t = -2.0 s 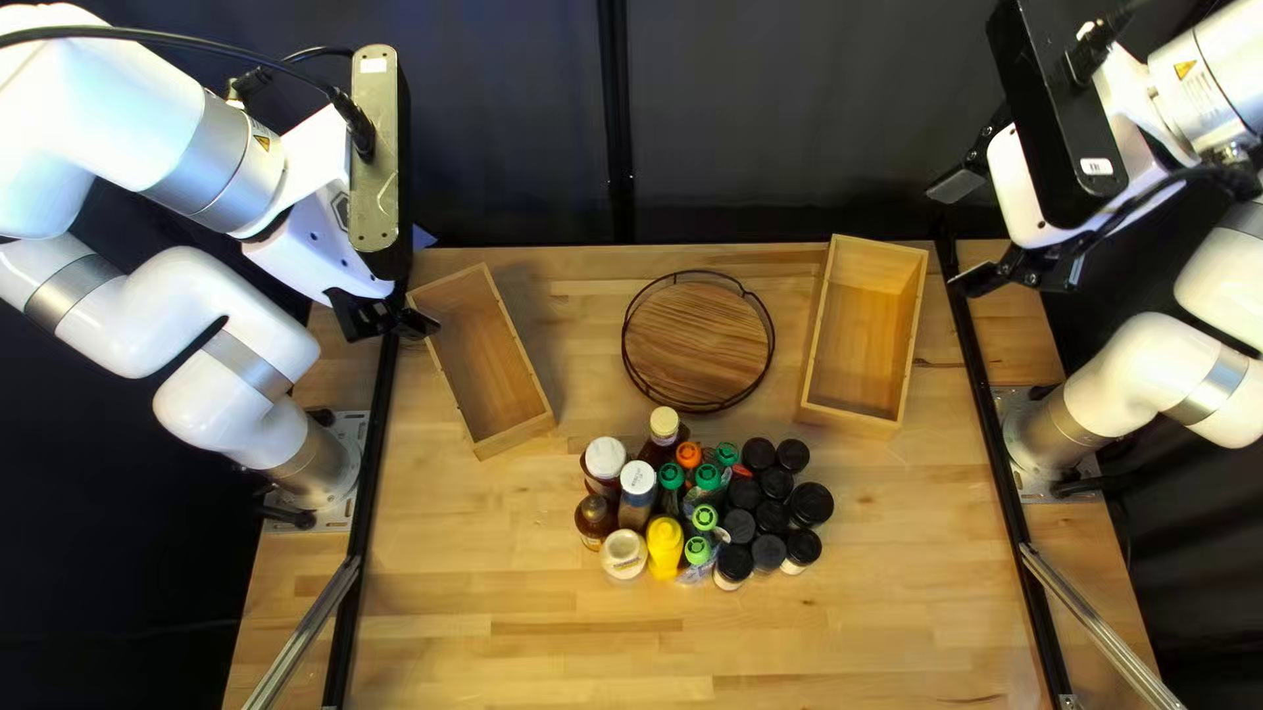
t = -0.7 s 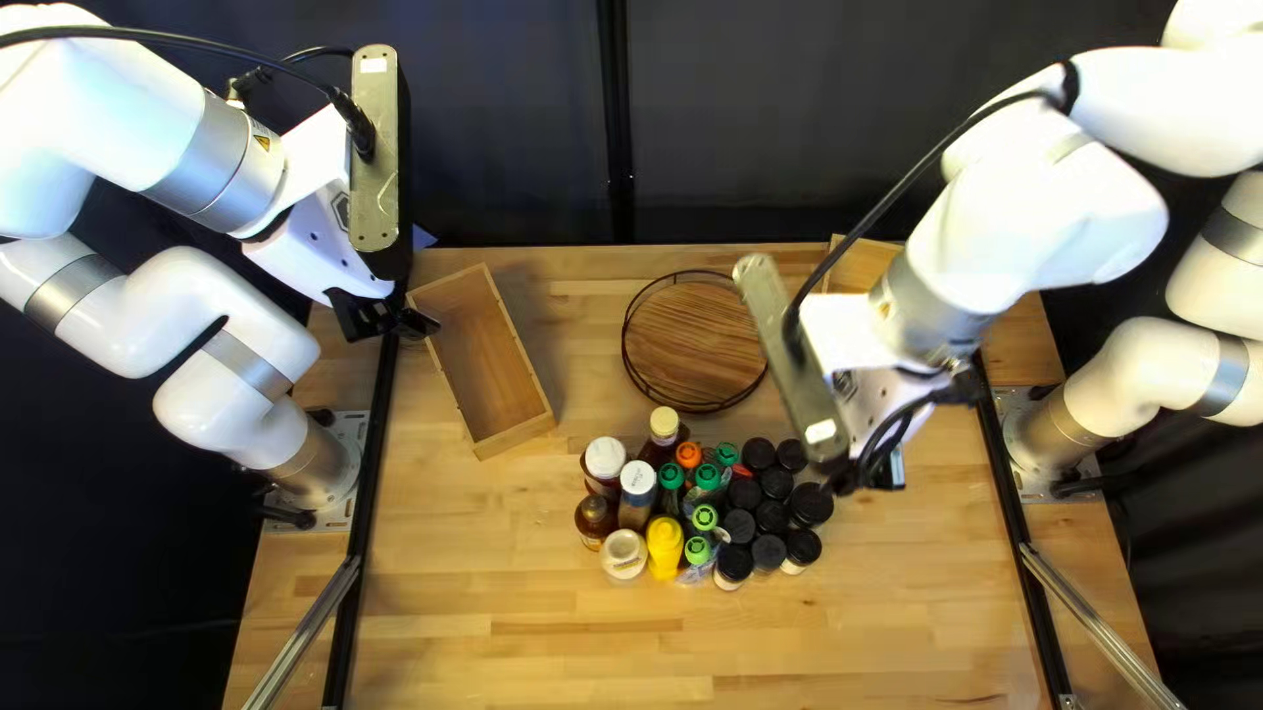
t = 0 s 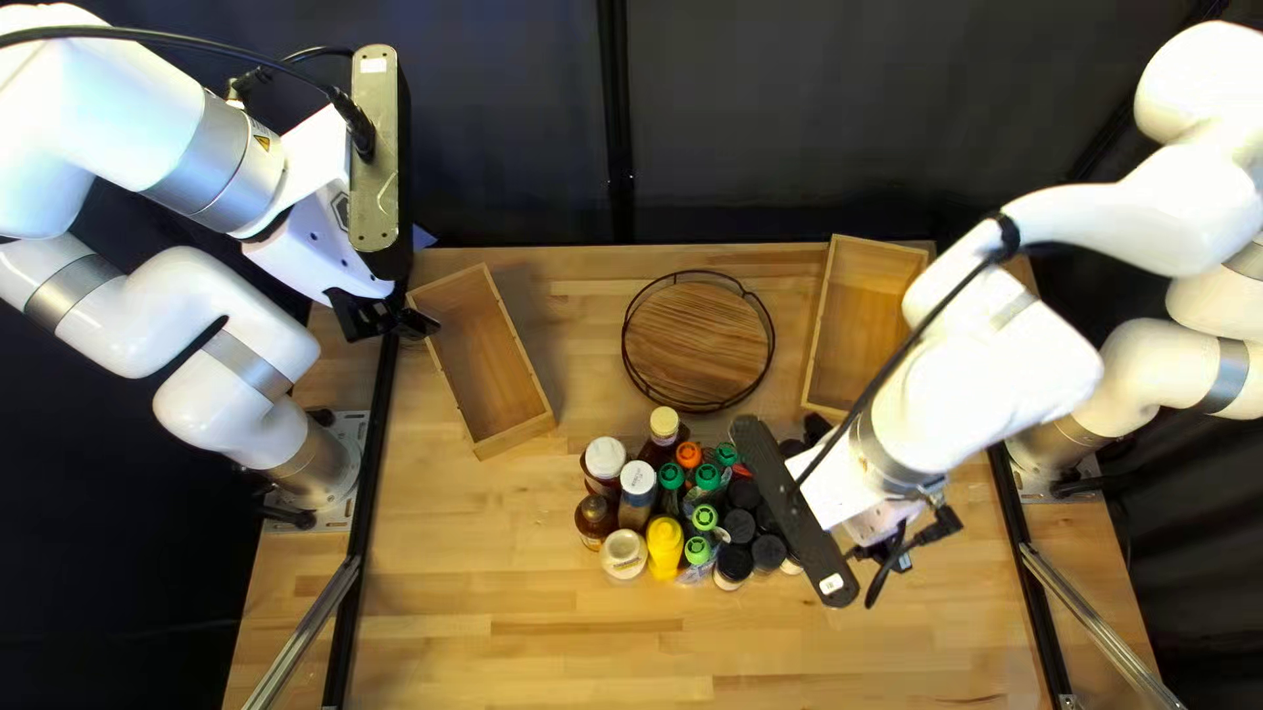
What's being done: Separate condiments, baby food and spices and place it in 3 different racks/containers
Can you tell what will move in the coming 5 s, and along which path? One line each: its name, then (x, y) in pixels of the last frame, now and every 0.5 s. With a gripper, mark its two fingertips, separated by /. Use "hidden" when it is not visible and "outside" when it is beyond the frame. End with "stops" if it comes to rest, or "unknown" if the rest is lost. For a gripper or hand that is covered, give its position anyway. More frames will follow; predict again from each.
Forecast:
large black-capped spice jar: hidden hidden hidden hidden hidden hidden (800, 394) (772, 329) (817, 314) (861, 300) (858, 292)
right gripper: (829, 552)/(783, 483) (825, 552)/(789, 485) (820, 542)/(791, 480) (816, 529)/(795, 486) (825, 527)/(805, 487) (851, 492)/(833, 453) (813, 405)/(797, 366) (781, 339)/(769, 302) (821, 324)/(818, 287) (861, 309)/(866, 272) (858, 302)/(865, 266)

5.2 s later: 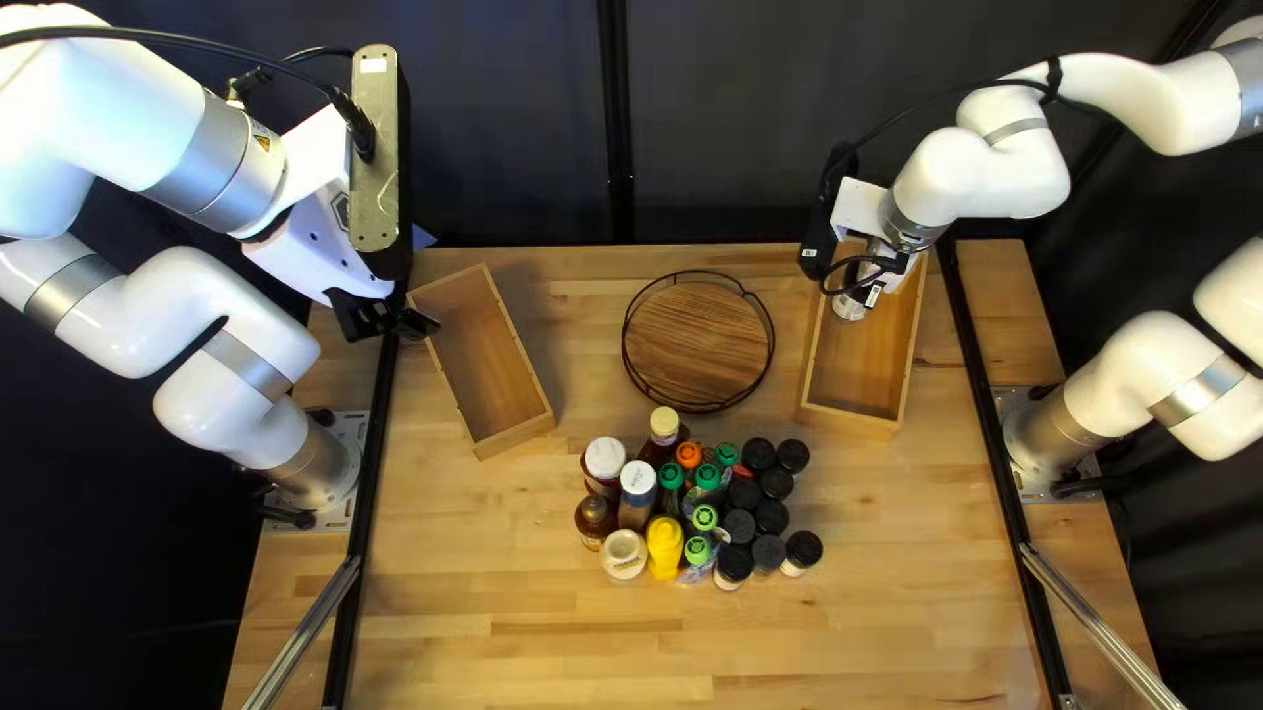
black-capped spice jar: (787, 463) (787, 463) (787, 463) (787, 463) (787, 463) hidden hidden hidden (865, 394) (882, 335) (883, 303)
right gripper: (855, 300)/(862, 264) (849, 300)/(860, 261) (846, 364)/(847, 317) (844, 429)/(833, 373) (837, 482)/(812, 422) (812, 488)/(783, 432) (799, 478)/(781, 442) (838, 448)/(823, 416) (875, 401)/(865, 370) (889, 343)/(886, 312) (886, 311)/(889, 282)

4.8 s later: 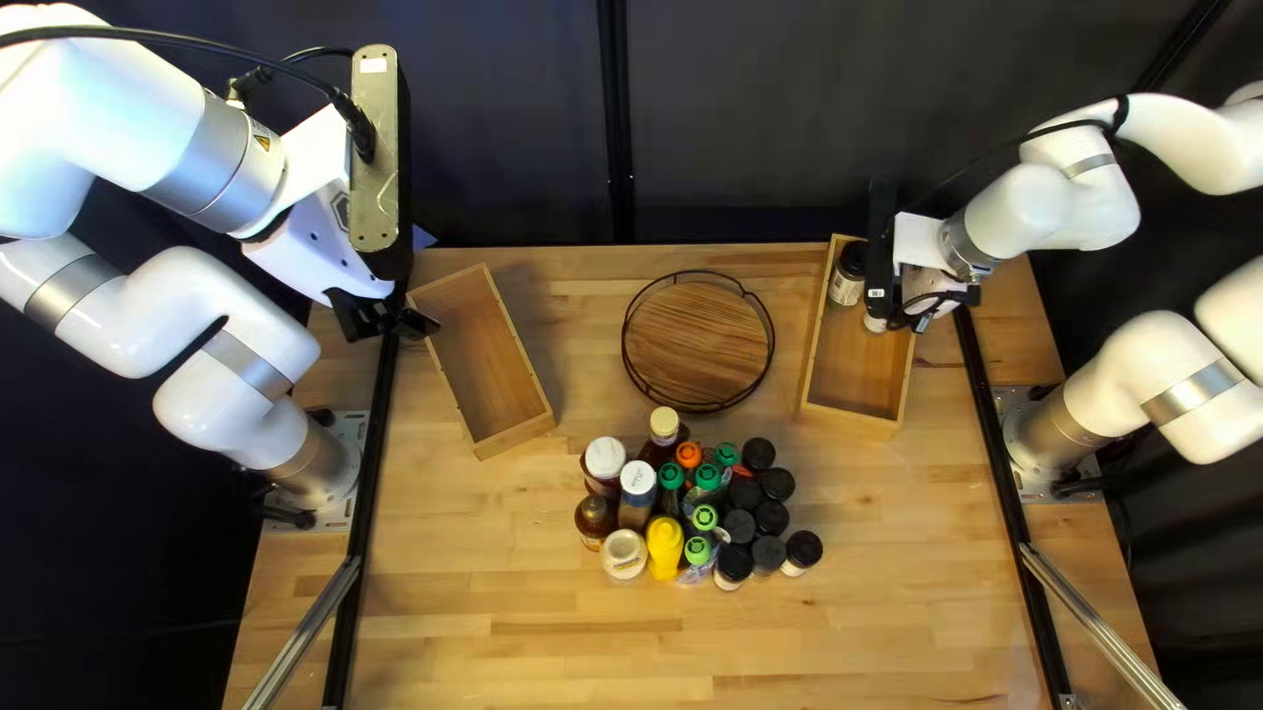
black-capped spice jar: (882, 308) (884, 297) (882, 288) hidden (882, 280) stops
right gripper: (886, 316)/(888, 286) (886, 305)/(890, 275) (884, 314)/(892, 258) (876, 369)/(881, 310) (849, 515)/(835, 450) (830, 547)/(825, 482) (812, 580)/(815, 515) (801, 573)/(806, 531) (816, 564)/(822, 529) (844, 477)/(855, 441) (850, 389)/(862, 357)

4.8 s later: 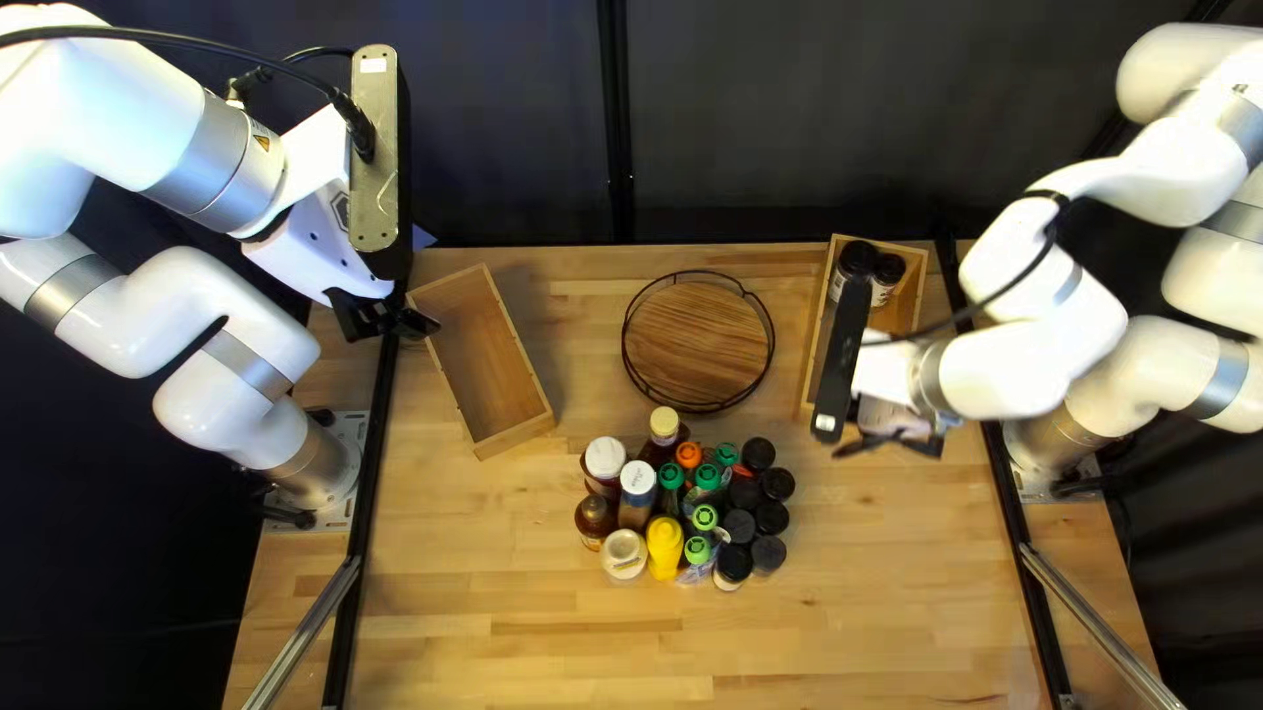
right gripper: (853, 412)/(864, 379) (847, 365)/(859, 333) (841, 344)/(854, 313) (835, 332)/(852, 290) (838, 366)/(858, 310) (835, 480)/(841, 417) (816, 505)/(804, 446) (800, 517)/(778, 463) (793, 511)/(773, 466) (785, 505)/(768, 470) (786, 500)/(768, 469)

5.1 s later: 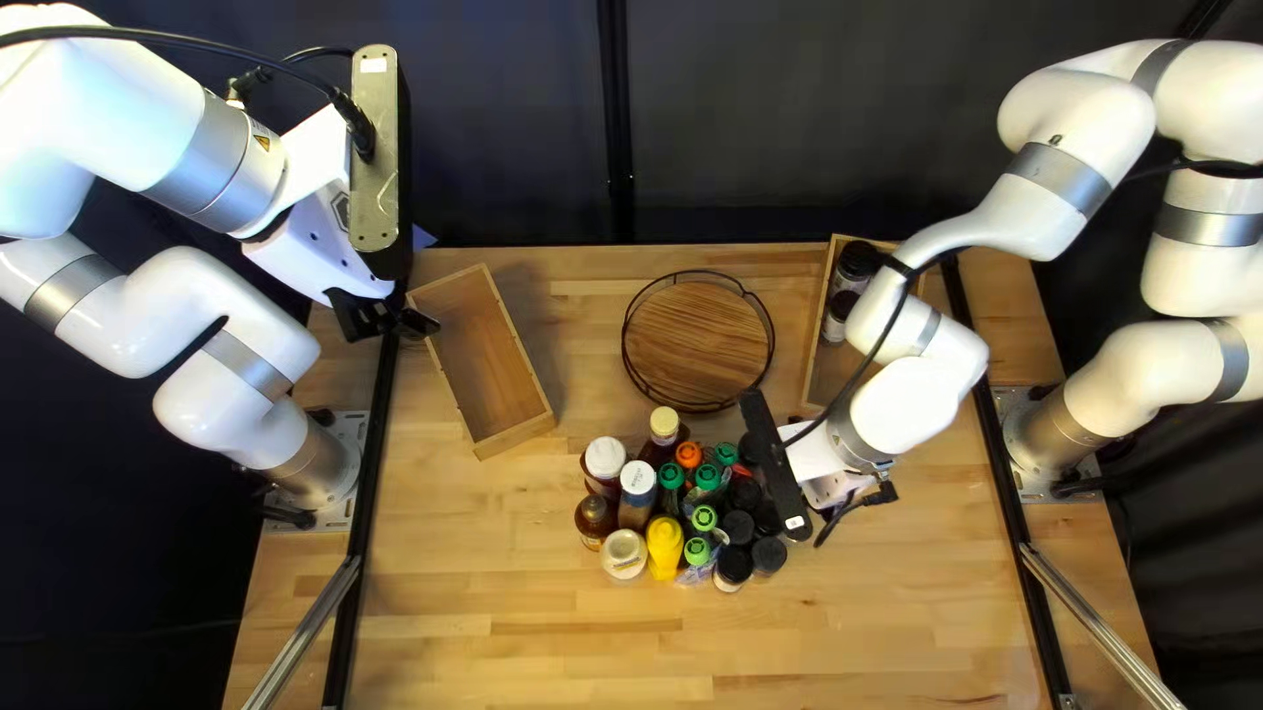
black-capped spice jar: (776, 487) (827, 442) (862, 375) (870, 350) (875, 331) (874, 324) hidden (876, 316) (876, 316) (876, 316) hidden
right gripper: (787, 499)/(770, 467) (841, 450)/(825, 418) (870, 381)/(864, 349) (875, 356)/(876, 326) (877, 336)/(883, 307) (875, 346)/(883, 297) (870, 366)/(876, 305) (850, 442)/(844, 372) (822, 554)/(799, 481) (826, 570)/(792, 504) (807, 496)/(767, 443)

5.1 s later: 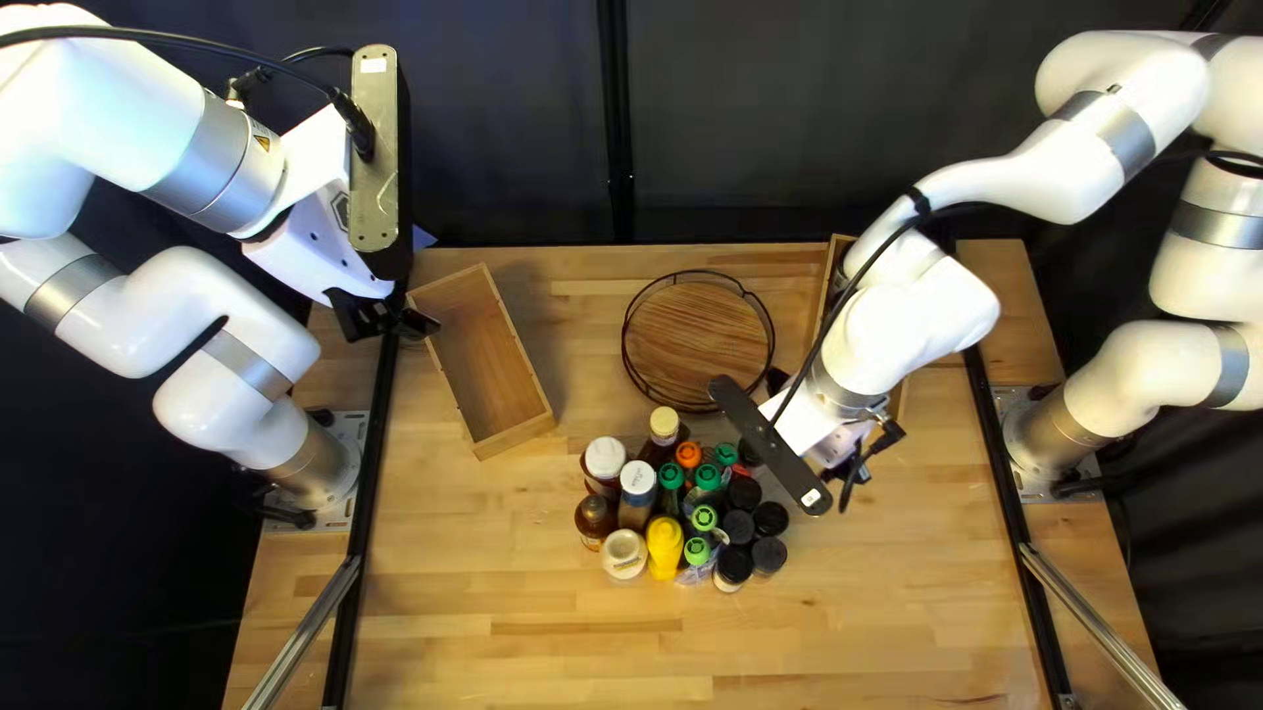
black-capped jar of brown spice: (750, 460) hidden hidden hidden (803, 428) (837, 398) (859, 360) (870, 365) stops
right gripper: (803, 483)/(762, 432) (777, 481)/(740, 434) (771, 476)/(741, 437) (765, 471)/(742, 441) (802, 445)/(780, 417) (851, 404)/(833, 375) (871, 366)/(857, 336) (880, 374)/(868, 341) (867, 445)/(845, 400) (853, 518)/(820, 461) (817, 546)/(789, 487)

